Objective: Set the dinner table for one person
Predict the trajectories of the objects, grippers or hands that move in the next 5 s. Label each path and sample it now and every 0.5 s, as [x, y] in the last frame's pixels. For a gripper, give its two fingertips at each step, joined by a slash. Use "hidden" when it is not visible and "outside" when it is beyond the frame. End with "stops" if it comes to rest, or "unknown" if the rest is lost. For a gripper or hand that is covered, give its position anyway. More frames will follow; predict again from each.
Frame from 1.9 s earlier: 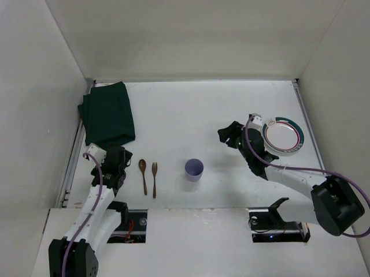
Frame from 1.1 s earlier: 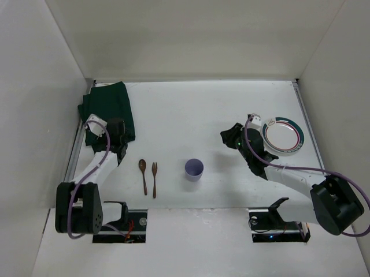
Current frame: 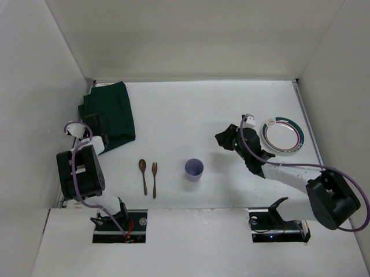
dark green cloth placemat: [107, 117] [110, 114] [162, 119] [184, 121] [184, 121] [184, 121] [184, 121] [184, 121] [185, 121] [189, 116] [185, 115]
left gripper: [98, 122]/[106, 128] [106, 117]/[109, 120] [180, 112]/[182, 113] [193, 109]/[198, 111] [166, 120]/[169, 125] [152, 124]/[154, 129] [150, 125]/[151, 128] [150, 124]/[151, 126] [150, 123]/[151, 126] [144, 115]/[145, 118] [141, 111]/[142, 113]
right gripper: [215, 136]/[220, 144] [214, 136]/[219, 145] [216, 134]/[220, 143] [217, 131]/[220, 140] [200, 108]/[203, 119] [176, 114]/[184, 127] [171, 119]/[181, 130] [175, 116]/[179, 120] [189, 104]/[192, 107] [222, 92]/[224, 95] [227, 108]/[229, 112]

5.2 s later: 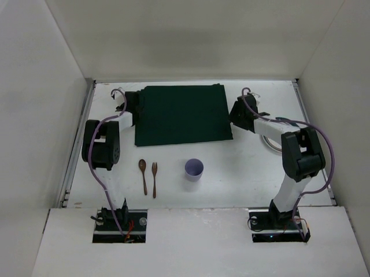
dark green cloth placemat: [183, 115] [184, 114] [197, 115] [199, 120] stops
left gripper: [139, 109]/[140, 111] [143, 109]/[145, 111] [157, 110]/[158, 113] [152, 119]/[154, 122] [152, 126]/[155, 130] [153, 134]/[156, 138] [147, 130]/[155, 140] [142, 124]/[157, 140] [151, 132]/[165, 145] stops
right gripper: [230, 115]/[231, 120] [230, 128]/[231, 131] [244, 131]/[246, 133] [247, 134]/[248, 137] [247, 135]/[248, 138] [247, 137]/[249, 140] [248, 135]/[253, 141] [255, 131]/[263, 142] [280, 139]/[285, 149] [287, 144]/[289, 150] [288, 143]/[290, 147]

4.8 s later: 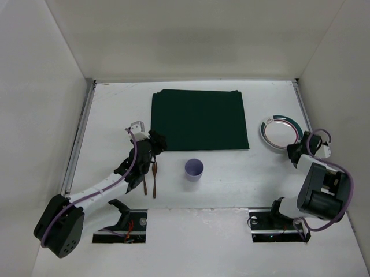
white plate with green and red rim: [281, 133] [263, 125] [216, 113] [200, 114] [197, 116] stops
purple cup: [194, 170] [194, 170] [194, 170] [194, 170] [194, 170] [194, 170] [194, 170] [195, 171] [214, 114] [229, 92] [229, 96]
right gripper: [287, 145]/[289, 148] [272, 135]/[274, 139] [232, 118]/[234, 121] [216, 119]/[218, 121] [213, 119]/[218, 124] [217, 121]/[215, 137] [203, 146]/[205, 164] [199, 162]/[203, 167] [221, 111]/[224, 114] [233, 88]/[237, 90] [234, 91]/[238, 93]

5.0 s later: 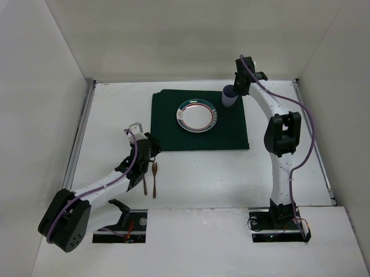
wooden spoon: [143, 175] [143, 175] [143, 175] [143, 175] [143, 175] [143, 175] hidden [224, 121] [229, 122] [229, 124] [228, 124]
left gripper: [147, 133]/[160, 148] [147, 133]/[160, 148] [154, 139]/[164, 153] [149, 159]/[160, 168] [144, 169]/[154, 174] [143, 178]/[147, 178] [147, 161]/[151, 162] [197, 135]/[200, 136] [228, 124]/[231, 124] [227, 125]/[231, 126] [226, 127]/[232, 128]
right gripper: [234, 91]/[238, 93] [231, 89]/[239, 94] [233, 88]/[244, 94] [227, 111]/[229, 122] [222, 126]/[226, 136] [219, 134]/[224, 144] [221, 134]/[227, 144] [246, 129]/[248, 141] [257, 126]/[257, 139] stops

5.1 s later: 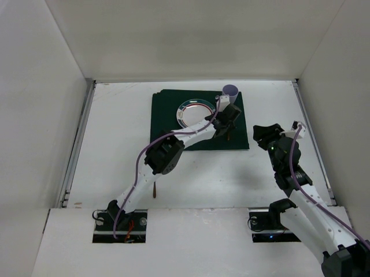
wooden fork: [154, 179] [154, 179] [154, 179] [154, 179] [154, 179] [154, 178] [159, 165] [167, 142] [168, 128] stops
left gripper: [225, 127]/[232, 128] [215, 117]/[223, 119] [163, 158]/[172, 161] [152, 176]/[160, 178] [152, 179]/[158, 179] [153, 177]/[156, 178] [157, 165]/[161, 166] [166, 142]/[169, 142] [166, 127]/[170, 128] stops
right gripper: [254, 126]/[255, 139] [255, 127]/[256, 140] [249, 130]/[251, 142] [244, 131]/[248, 143] stops

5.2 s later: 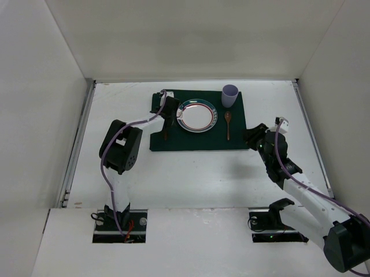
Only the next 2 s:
left gripper: [164, 125]/[168, 126] [162, 125]/[171, 126] [144, 101]/[179, 102] [111, 142]/[140, 126] [97, 164]/[120, 140]

